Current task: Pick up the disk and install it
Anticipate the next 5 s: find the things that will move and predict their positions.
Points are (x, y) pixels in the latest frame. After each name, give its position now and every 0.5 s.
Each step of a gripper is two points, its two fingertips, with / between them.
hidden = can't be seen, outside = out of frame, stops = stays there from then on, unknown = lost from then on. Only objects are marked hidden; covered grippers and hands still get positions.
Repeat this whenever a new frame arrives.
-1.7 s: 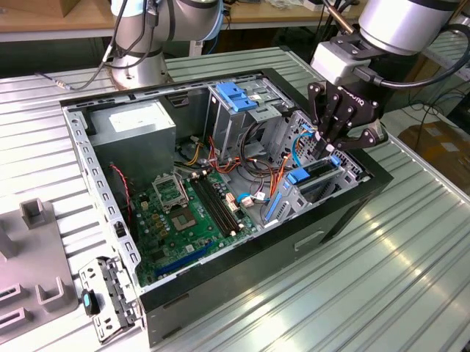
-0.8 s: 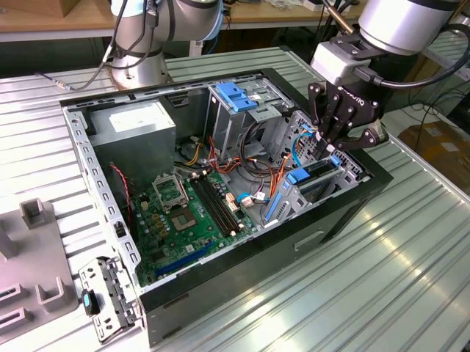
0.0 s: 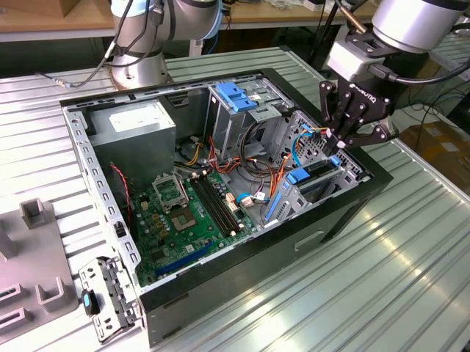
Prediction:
gripper: (330, 150)/(331, 151) (338, 147)/(338, 147) stops

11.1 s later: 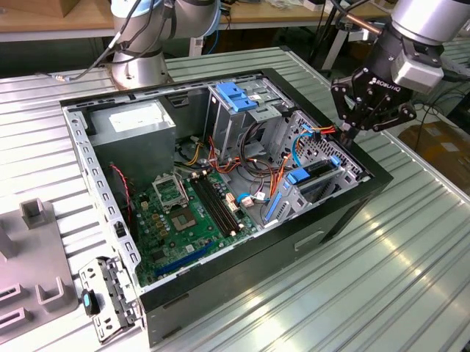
gripper: (346, 139)/(347, 139) (343, 134)/(344, 134) (340, 129)/(341, 129) (337, 125)/(338, 125) (336, 122)/(337, 122) (334, 122)/(339, 123) stops

